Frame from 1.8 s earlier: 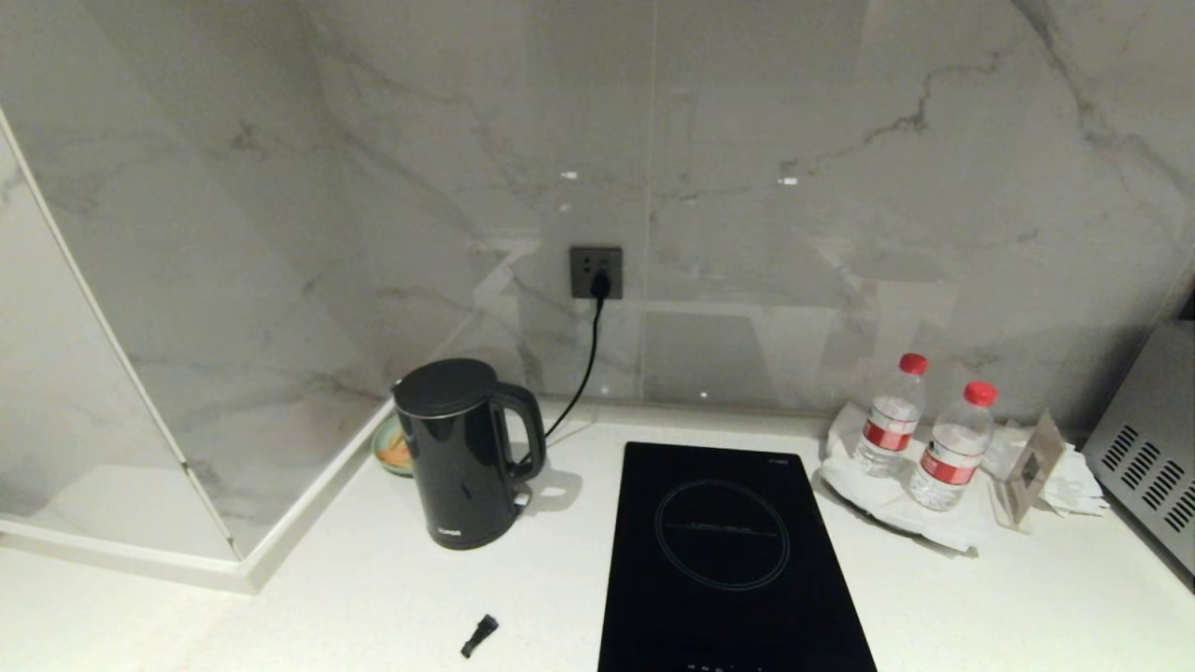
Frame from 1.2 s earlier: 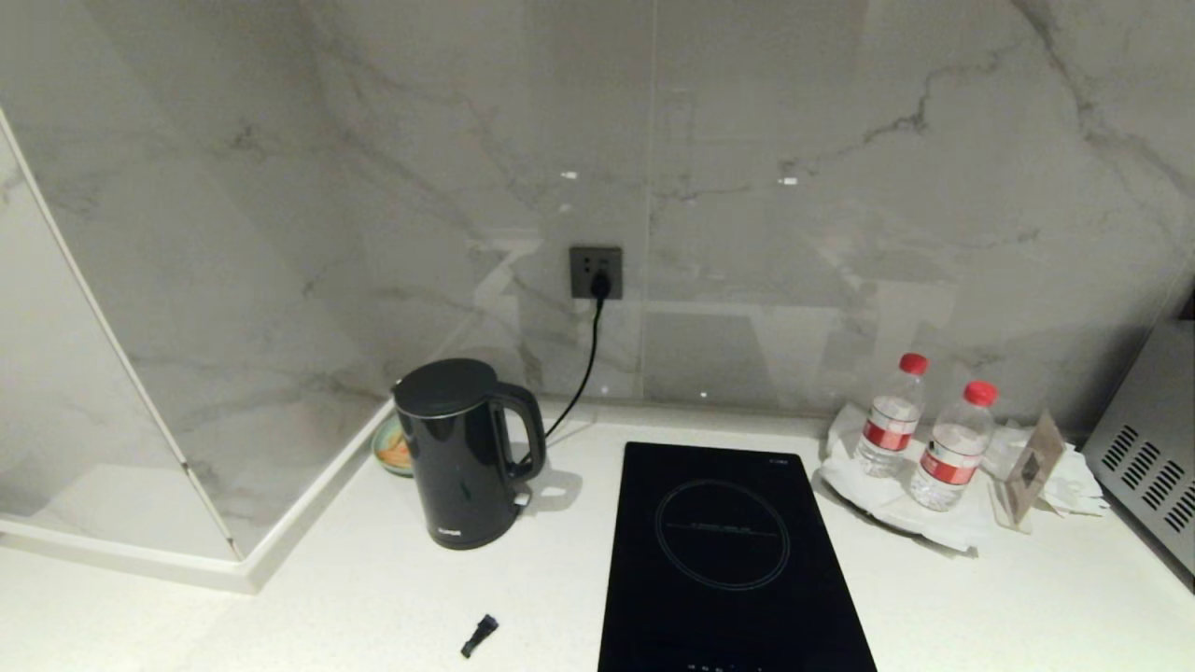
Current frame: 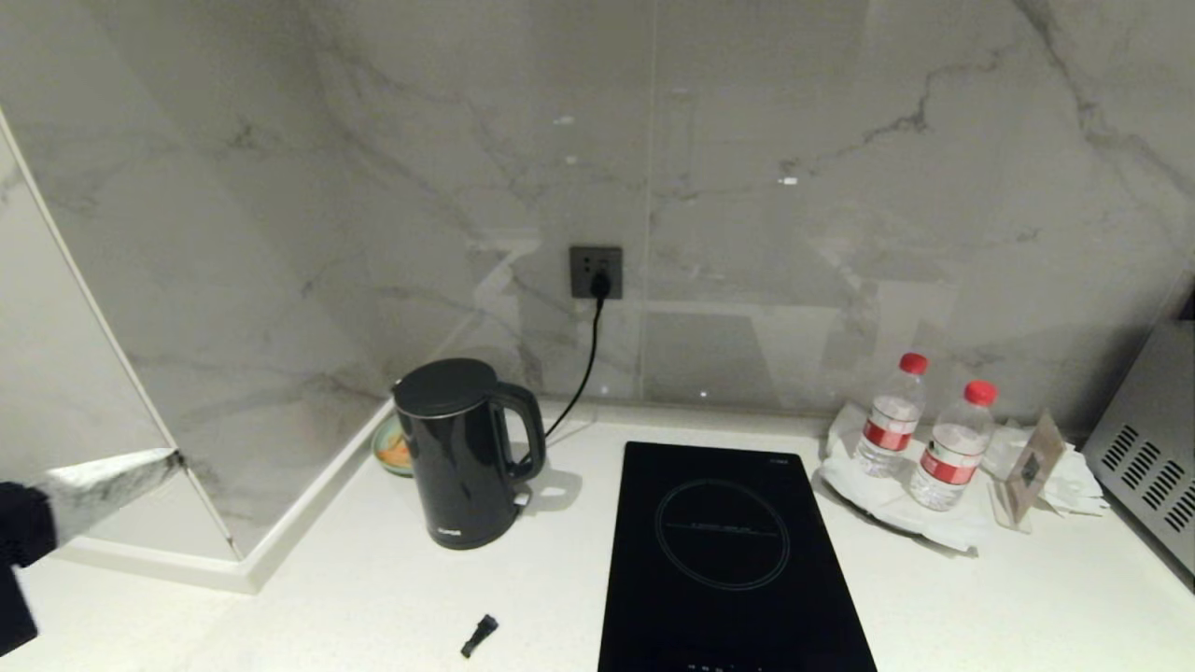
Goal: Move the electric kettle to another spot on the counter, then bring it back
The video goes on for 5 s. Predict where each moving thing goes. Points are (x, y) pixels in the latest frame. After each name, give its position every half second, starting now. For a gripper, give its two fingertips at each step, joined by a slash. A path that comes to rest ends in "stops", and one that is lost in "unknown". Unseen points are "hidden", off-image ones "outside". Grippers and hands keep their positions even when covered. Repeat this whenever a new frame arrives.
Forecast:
black electric kettle: (465, 452) (465, 452) (459, 434) (443, 415) (437, 409) stops
robot's left gripper: (203, 436)/(206, 438) (445, 435)/(449, 436) (503, 490)/(507, 491) (510, 504)/(514, 506) (569, 505)/(572, 506) (618, 494)/(621, 495) (599, 488)/(620, 492) (590, 465)/(649, 477) (568, 460)/(639, 474) (556, 443)/(630, 456) (540, 446)/(614, 458)

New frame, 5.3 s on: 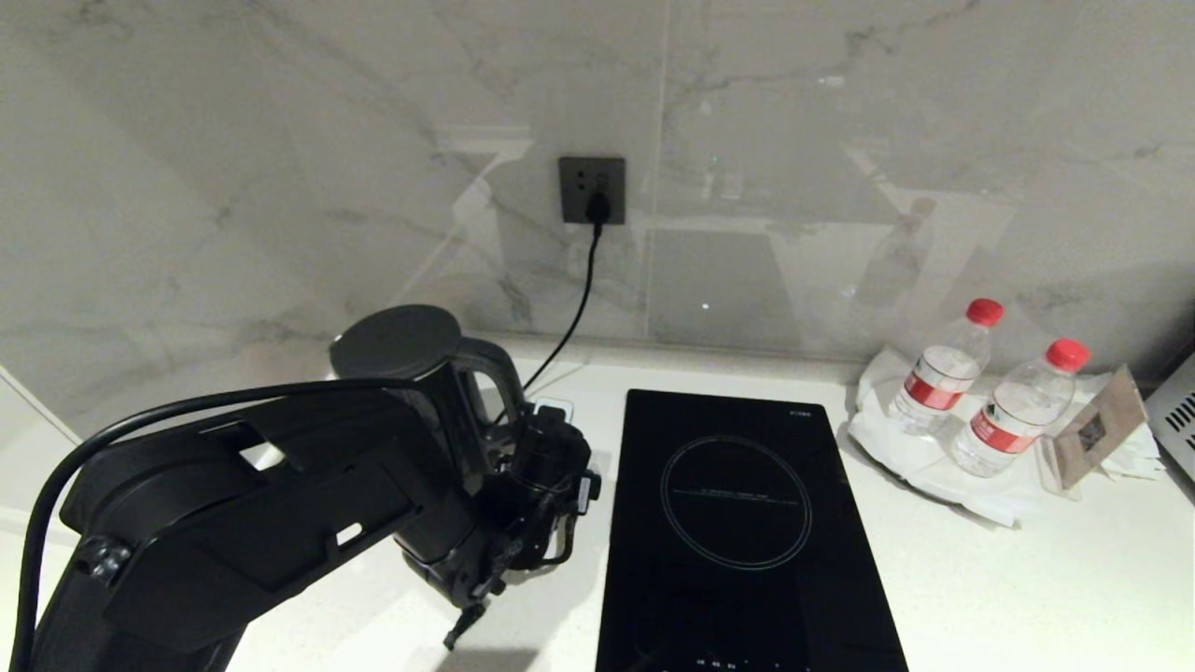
robot's left gripper: (537, 450)/(611, 462) (538, 452)/(613, 464) (536, 454)/(615, 466) (531, 455)/(609, 467) (528, 460)/(605, 473) (528, 455)/(606, 467) (530, 471)/(610, 487) stops

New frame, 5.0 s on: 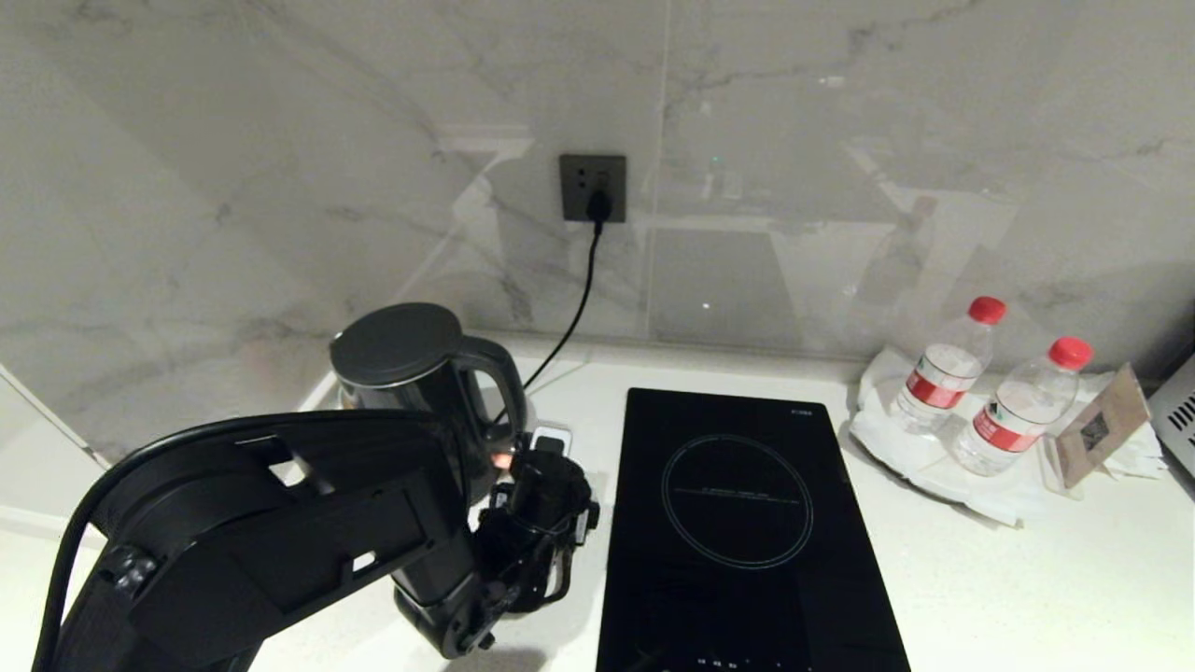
robot's left gripper: (538, 474)/(614, 488) (531, 465)/(606, 477) (526, 461)/(601, 471) (527, 474)/(605, 487) (518, 480)/(604, 495) (479, 425)/(572, 429) (475, 384)/(568, 384) (486, 386)/(579, 389) (505, 389)/(602, 394) (517, 388)/(612, 394) (516, 375)/(608, 380)

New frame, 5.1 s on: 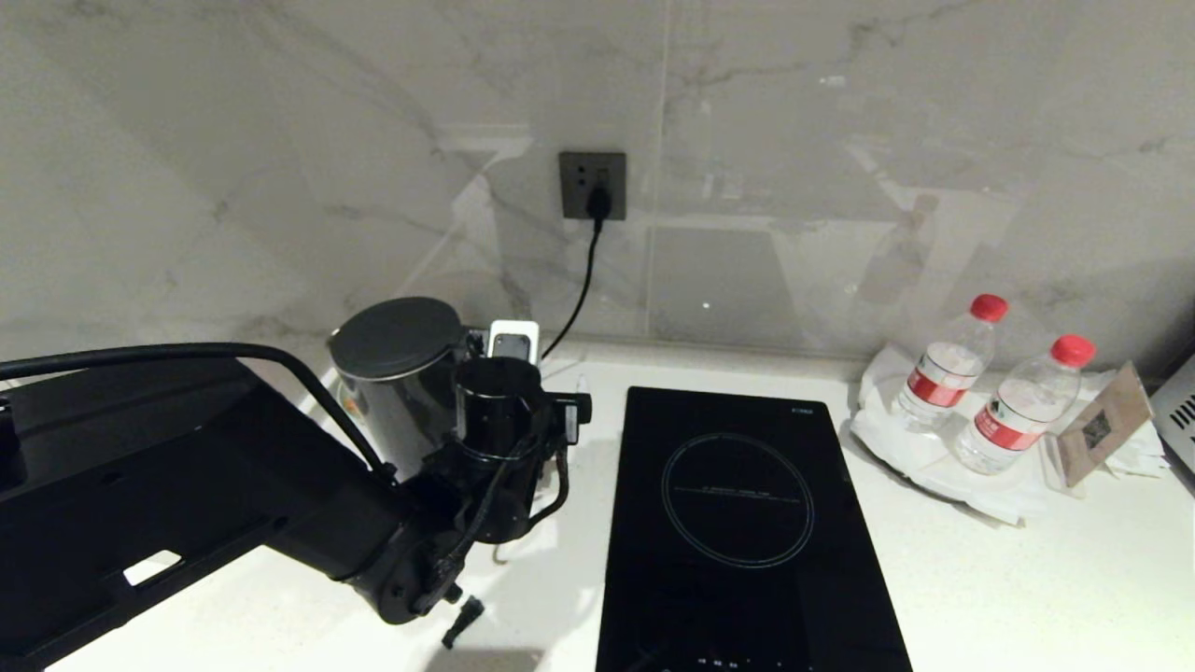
black electric kettle: (429, 401) (429, 401) (428, 401) (429, 400) (429, 394) (413, 381) (396, 376) (372, 391) (348, 401) (343, 406) (342, 411)
robot's left gripper: (515, 368)/(606, 372) (514, 353)/(602, 355) (505, 344)/(592, 343) (519, 344)/(571, 344) (535, 344)/(555, 344) (519, 318)/(539, 318) (510, 299)/(531, 299) (498, 321)/(522, 323) (478, 325)/(504, 327) stops

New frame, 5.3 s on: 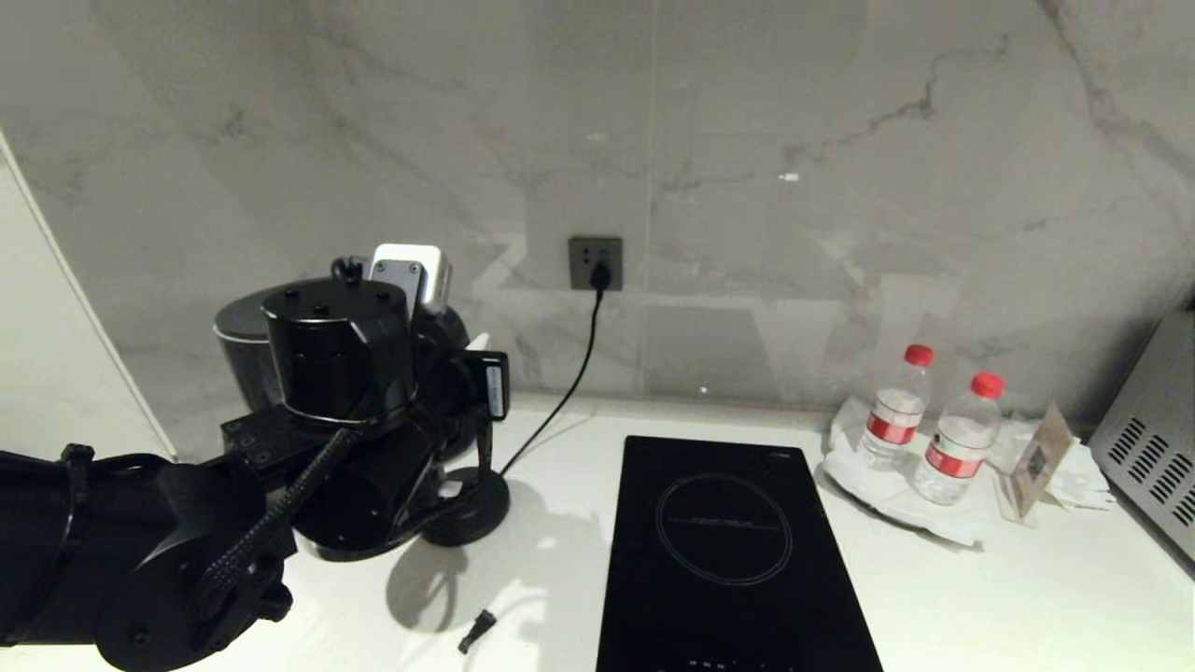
black electric kettle: (342, 414) (314, 465) (286, 516) (266, 542) (248, 564) (241, 560) (235, 558) (232, 558) (218, 549) (185, 542) (203, 529)
robot's left gripper: (474, 325)/(500, 326) (471, 380)/(497, 381) (421, 417)/(448, 418) (383, 439)/(411, 439) (372, 459)/(399, 457) (367, 457)/(395, 455) (366, 455)/(394, 452) (366, 452)/(394, 450) (359, 447)/(386, 444) (300, 414)/(325, 408) (316, 390)/(338, 385)

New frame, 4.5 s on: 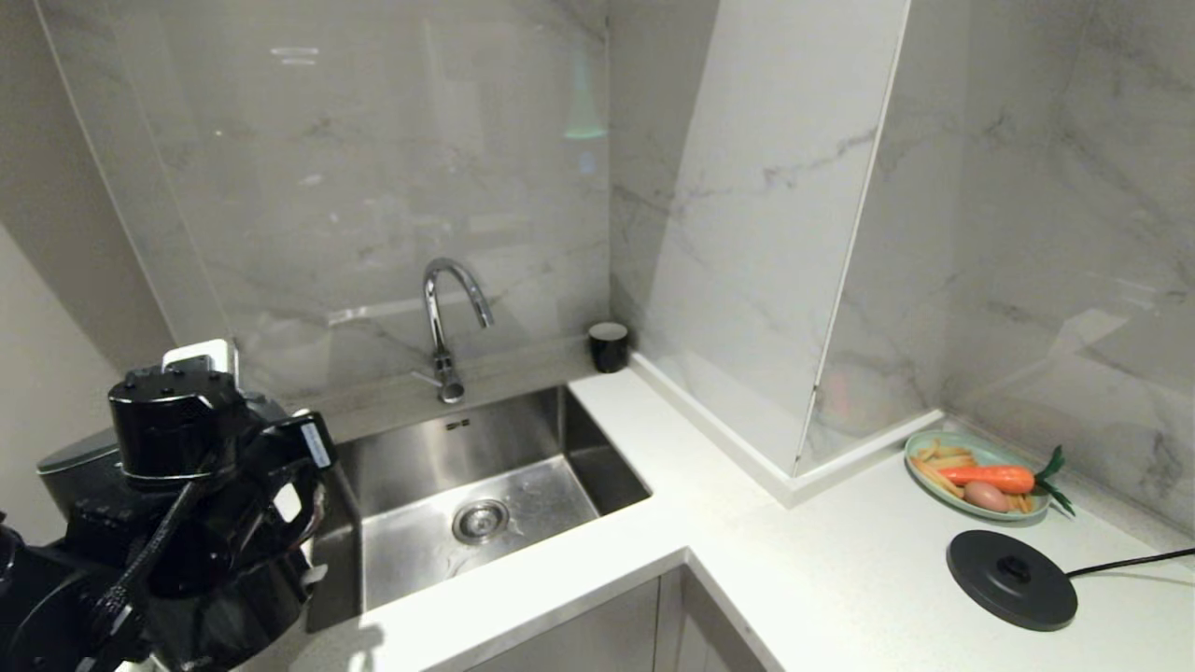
black electric kettle: (183, 541) (203, 529) (213, 528) (210, 536) stops
robot's left gripper: (300, 413)/(325, 406) (316, 390)/(338, 384) (305, 418)/(326, 413) (301, 441)/(322, 436) (296, 451)/(337, 441) (290, 462)/(362, 445) (281, 471)/(366, 452) (265, 527)/(358, 505) (278, 522)/(376, 501) (330, 473)/(370, 471) (260, 413)/(264, 413)

